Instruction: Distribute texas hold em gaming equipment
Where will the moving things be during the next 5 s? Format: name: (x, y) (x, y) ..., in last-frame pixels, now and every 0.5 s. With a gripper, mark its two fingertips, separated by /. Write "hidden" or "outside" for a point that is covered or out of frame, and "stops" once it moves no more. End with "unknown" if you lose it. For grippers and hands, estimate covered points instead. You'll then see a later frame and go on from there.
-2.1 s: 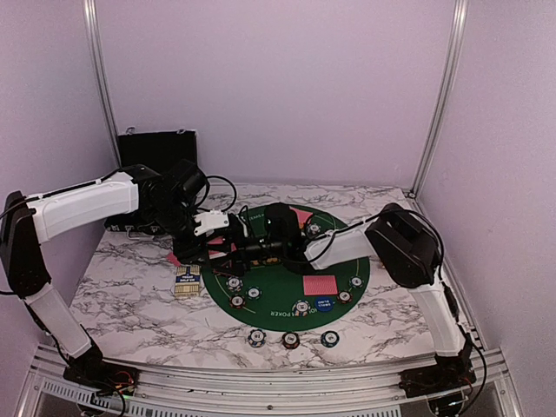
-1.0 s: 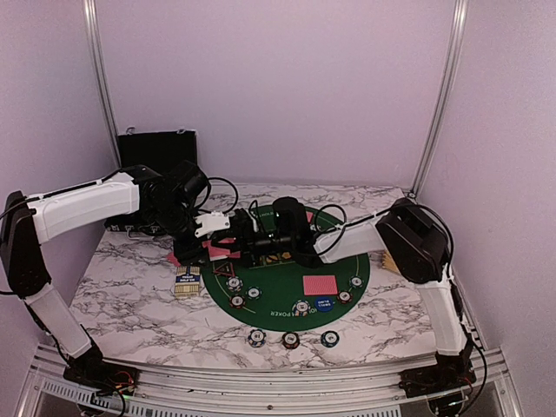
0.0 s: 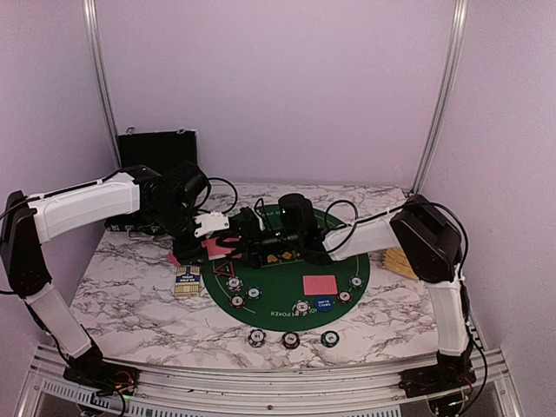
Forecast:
red-backed playing card: (215, 248) (215, 248) (215, 248) (223, 248) (229, 248) stops
robot's right gripper: (217, 243)/(226, 258) (204, 247)/(212, 262) (220, 244)/(225, 255) (228, 247)/(231, 252) (230, 244)/(233, 251) (232, 244)/(235, 252) (236, 241)/(239, 248) (239, 249)/(244, 256) (238, 244)/(242, 250) (232, 239)/(236, 244) (232, 245)/(237, 250)

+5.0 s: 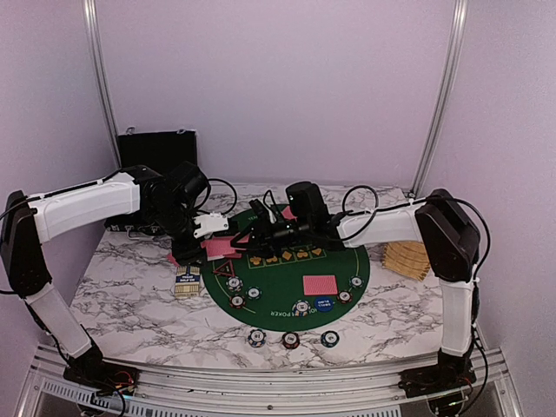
red-backed playing card: (229, 245) (231, 244) (232, 244) (241, 245) (266, 253) (290, 260) (317, 277) (324, 286) stops
robot's right gripper: (232, 245)/(237, 250) (237, 244)/(241, 248) (239, 245)/(240, 246) (243, 245)/(244, 245) (242, 237)/(242, 237) (275, 251)/(275, 251) (327, 286)/(327, 286) (332, 289)/(333, 290) (335, 265)/(348, 271) (285, 249)/(301, 263) (236, 244)/(248, 261)

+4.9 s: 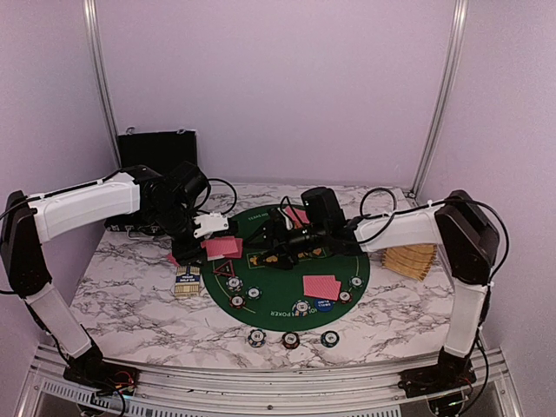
hearts face card: (219, 247) (219, 247) (219, 247) (219, 247) (221, 247) (222, 247) (227, 245) (232, 242) (250, 238) (271, 222) hidden
black-suit number card: hidden hidden hidden hidden hidden hidden hidden (210, 248) (209, 250) (204, 251) (199, 249)
deck of red-backed cards: (209, 250) (209, 250) (209, 250) (209, 250) (209, 250) (209, 250) (209, 250) (209, 250) (208, 253) (203, 253) (198, 250)
robot's left gripper: (202, 246)/(205, 266) (202, 246)/(205, 266) (202, 246)/(205, 266) (202, 246)/(205, 266) (203, 246)/(205, 266) (202, 246)/(205, 266) (202, 246)/(205, 266) (202, 246)/(205, 266) (201, 248)/(204, 269) (197, 248)/(200, 268) (190, 247)/(193, 267)
robot's right gripper: (243, 245)/(257, 261) (226, 245)/(237, 263) (212, 247)/(222, 263) (216, 248)/(223, 261) (222, 246)/(225, 253) (232, 247)/(234, 250) (235, 244)/(235, 244) (244, 241)/(244, 241) (264, 235)/(264, 235) (278, 209)/(278, 209) (275, 227)/(275, 227)

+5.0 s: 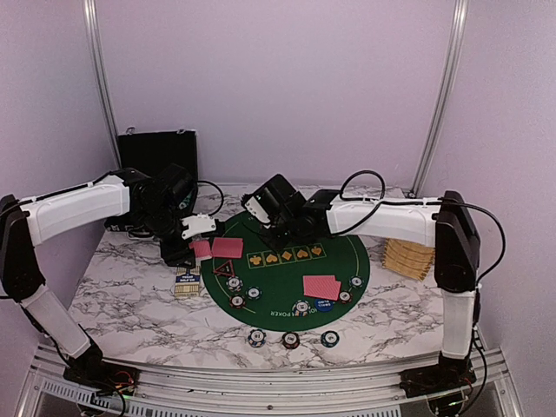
robot's right gripper: (273, 230)/(273, 230) (275, 243)/(275, 243) (269, 253)/(269, 253) (265, 275)/(269, 261) (271, 242)/(294, 217) (279, 234)/(302, 232) (269, 249)/(288, 253) (264, 249)/(279, 258) (260, 252)/(277, 260) (282, 198)/(302, 209) (283, 213)/(298, 229)

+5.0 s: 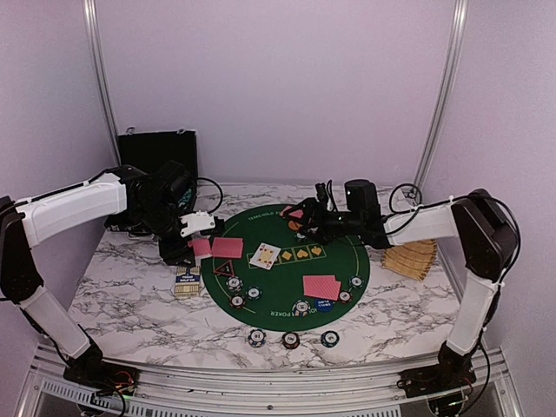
black-suit number card: (197, 247) (199, 245) (200, 243) (203, 243) (206, 245) (207, 245) (207, 245) (208, 246) stops
robot's right gripper: (284, 215)/(298, 230) (246, 228)/(263, 242) (227, 237)/(242, 251) (216, 241)/(228, 257) (204, 243)/(215, 259) (195, 246)/(204, 263) (198, 246)/(206, 260) (205, 245)/(211, 255) (208, 244)/(213, 252) (212, 245)/(217, 254) (217, 245)/(220, 250)

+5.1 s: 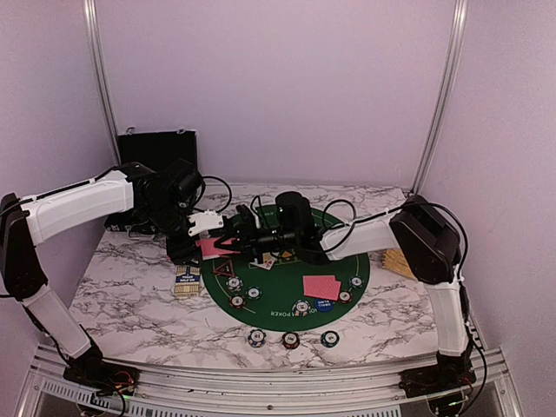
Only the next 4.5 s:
black-suit number card: (212, 247) (217, 247) (227, 244) (248, 232) (276, 206) hidden hidden hidden hidden (278, 254)
robot's right gripper: (217, 245)/(220, 250) (222, 246)/(225, 251) (233, 243)/(234, 244) (250, 234)/(250, 234) (273, 206)/(273, 206) (281, 234)/(281, 234) (280, 236)/(280, 236) (276, 249)/(276, 248) (268, 262)/(275, 253) (265, 257)/(280, 244)

